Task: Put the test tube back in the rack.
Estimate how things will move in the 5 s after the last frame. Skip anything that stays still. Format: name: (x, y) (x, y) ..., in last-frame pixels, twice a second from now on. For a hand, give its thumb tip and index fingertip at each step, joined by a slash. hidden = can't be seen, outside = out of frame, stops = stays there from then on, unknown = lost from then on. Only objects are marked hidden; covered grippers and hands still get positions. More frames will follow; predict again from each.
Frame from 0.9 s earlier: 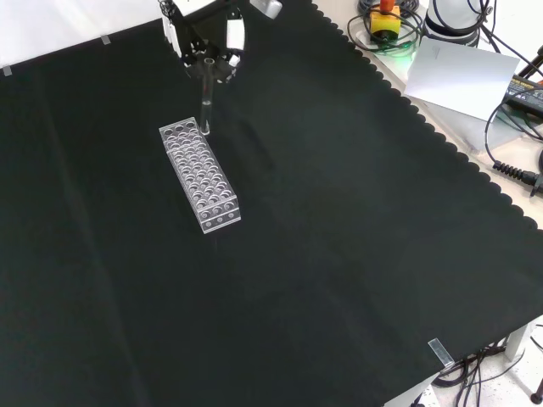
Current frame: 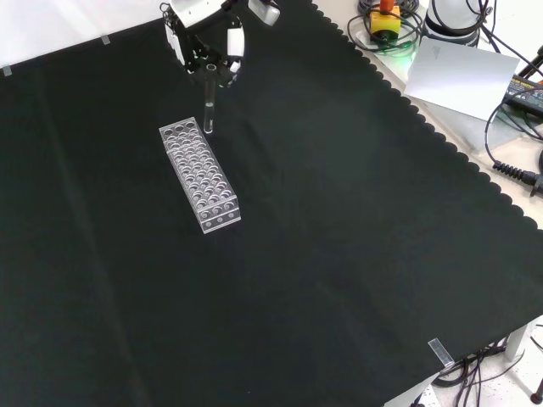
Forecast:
clear test tube: (210, 99) (211, 107) (213, 114) (215, 122) (212, 126) (210, 130) (204, 135) (205, 138) (205, 141) (209, 145) (212, 148)
white and black robot hand: (219, 81)/(204, 79) (220, 90)/(205, 87) (221, 98)/(206, 95) (222, 106)/(207, 103) (219, 111)/(203, 109) (216, 114)/(200, 113) (210, 119)/(194, 118) (211, 123)/(195, 121) (212, 126)/(195, 125) (217, 129)/(199, 129) (221, 132)/(203, 133)

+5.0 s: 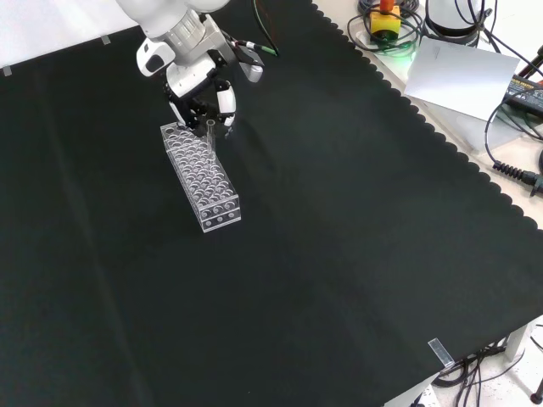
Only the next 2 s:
clear test tube: (212, 148) (213, 150) (215, 159) (212, 162) (211, 163)
white and black robot hand: (221, 132)/(203, 133) (222, 134)/(203, 136) (227, 147)/(206, 148) (230, 155)/(190, 161) (229, 153)/(175, 163)

